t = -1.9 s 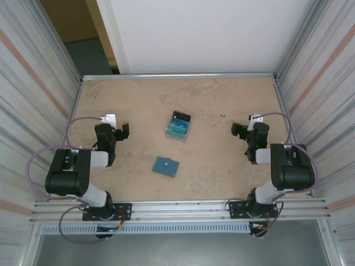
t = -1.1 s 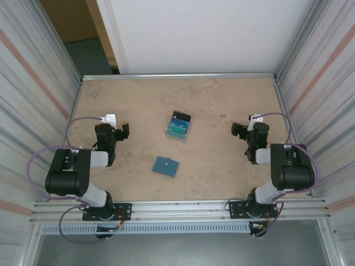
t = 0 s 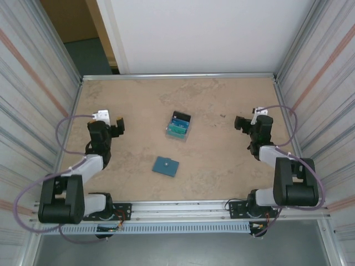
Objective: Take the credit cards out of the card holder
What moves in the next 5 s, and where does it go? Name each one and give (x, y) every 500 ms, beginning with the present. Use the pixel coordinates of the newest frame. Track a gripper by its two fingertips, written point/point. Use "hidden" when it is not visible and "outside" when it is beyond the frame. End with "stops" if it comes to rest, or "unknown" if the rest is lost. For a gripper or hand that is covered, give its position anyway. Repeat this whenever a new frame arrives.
blue card holder wallet: (165, 166) (165, 166) (165, 166) (165, 166) (167, 165) (169, 162) (170, 162) (172, 161) (172, 161) (171, 160) (173, 154)
robot's left gripper: (96, 120)/(117, 117) (111, 130)/(131, 127) (137, 154)/(158, 158) (139, 165)/(158, 171) (143, 164)/(159, 167) (149, 154)/(163, 155) (159, 156)/(177, 157) (165, 158)/(183, 162) (165, 158)/(181, 163) (163, 157)/(178, 162) (168, 151)/(182, 157)
robot's right gripper: (242, 116)/(260, 119) (230, 117)/(250, 119) (217, 130)/(236, 132) (208, 135)/(225, 137) (205, 136)/(221, 138) (208, 133)/(225, 137) (210, 134)/(227, 138) (211, 135)/(230, 139) (213, 134)/(231, 139) (204, 136)/(218, 143) (188, 143)/(198, 148)

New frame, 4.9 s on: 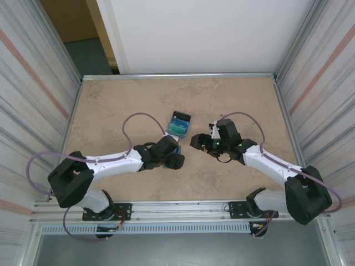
blue card holder wallet: (172, 156) (176, 149) (177, 146) (180, 142) (185, 137) (185, 139) (184, 141) (179, 133) (175, 129) (172, 126) (172, 126)
robot's left gripper: (167, 152)/(181, 158) (171, 147)/(185, 153) (173, 146)/(186, 152) (166, 134)/(183, 141) (161, 131)/(172, 137) (174, 139)/(178, 146) (179, 145)/(180, 147) (175, 140)/(176, 141) (169, 132)/(170, 132) stops
robot's right gripper: (190, 142)/(201, 147) (182, 142)/(191, 146) (178, 143)/(181, 145) (183, 139)/(184, 139) (188, 127)/(189, 127) (187, 130)/(187, 130) (183, 132)/(184, 131) (189, 123)/(195, 121) (186, 128)/(192, 127) (173, 126)/(179, 125) (170, 126)/(177, 124)

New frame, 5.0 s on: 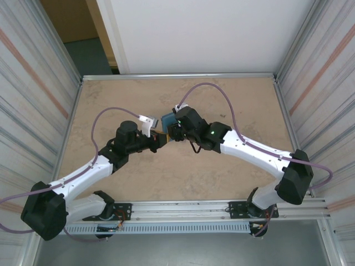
blue card holder wallet: (172, 126) (172, 126) (172, 126) (173, 127) (175, 131) (176, 135) stops
robot's left gripper: (168, 133)/(169, 134) (168, 133)/(170, 134) (169, 133)/(170, 134) (168, 133)/(170, 134) (171, 137)/(171, 138) (171, 141)/(171, 143) stops
robot's right gripper: (170, 126)/(177, 124) (172, 125)/(178, 124) (175, 125)/(177, 124) (179, 124)/(182, 123) (192, 121)/(197, 121) (195, 127)/(202, 123) (186, 138)/(193, 128) (181, 137)/(190, 129) (188, 132)/(193, 128) (188, 136)/(192, 130) (185, 137)/(188, 132)

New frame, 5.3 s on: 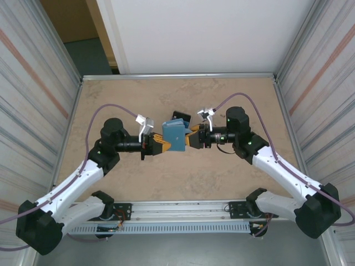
blue card holder wallet: (174, 135) (174, 135) (177, 133) (181, 129) (181, 127) (178, 125) (176, 125) (176, 126) (176, 127) stops
robot's left gripper: (170, 142)/(171, 143) (171, 137)/(172, 142) (170, 130)/(177, 140) (171, 126)/(181, 135) (165, 124)/(177, 130) (168, 127)/(177, 130) (171, 128)/(173, 128) (172, 129)/(173, 130) (173, 131)/(174, 131) stops
robot's right gripper: (182, 137)/(184, 133) (182, 137)/(182, 136) (185, 135)/(186, 135) (188, 130)/(189, 129) (191, 127)/(192, 127) (190, 128)/(191, 127) (189, 128)/(190, 127) (185, 128)/(188, 127) (182, 128)/(191, 125) (176, 134)/(192, 128) (176, 134)/(193, 127)

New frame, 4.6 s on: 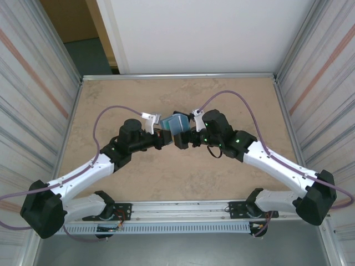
robot's right gripper: (175, 135)/(192, 128) (176, 134)/(194, 127) (184, 128)/(200, 123) (194, 125)/(212, 122) (192, 130)/(208, 126) (179, 138)/(196, 131) (177, 137)/(193, 130) (177, 137)/(193, 130) (186, 128)/(203, 124) (191, 128)/(208, 124) (183, 137)/(199, 131)

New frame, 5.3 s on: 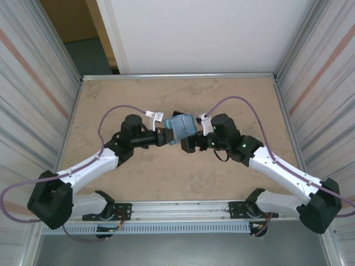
blue card holder wallet: (180, 129) (180, 129) (180, 129) (182, 128) (184, 128) (185, 128) (185, 128) (186, 131) (189, 135) (183, 146) (176, 155)
robot's left gripper: (177, 132)/(178, 132) (177, 132)/(178, 132) (177, 132)/(178, 132) (178, 132)/(179, 132) (178, 132)/(178, 132) (177, 132)/(178, 132) (177, 132)/(178, 133) (176, 133)/(177, 133) (162, 131)/(168, 131) (146, 136)/(161, 134) (149, 144)/(167, 146)
robot's right gripper: (181, 139)/(197, 132) (179, 140)/(194, 133) (178, 138)/(194, 131) (180, 135)/(196, 129) (189, 130)/(203, 127) (204, 126)/(211, 125) (197, 129)/(207, 128) (195, 128)/(196, 128) (200, 131)/(200, 131) (189, 146)/(190, 146) (183, 153)/(184, 153)

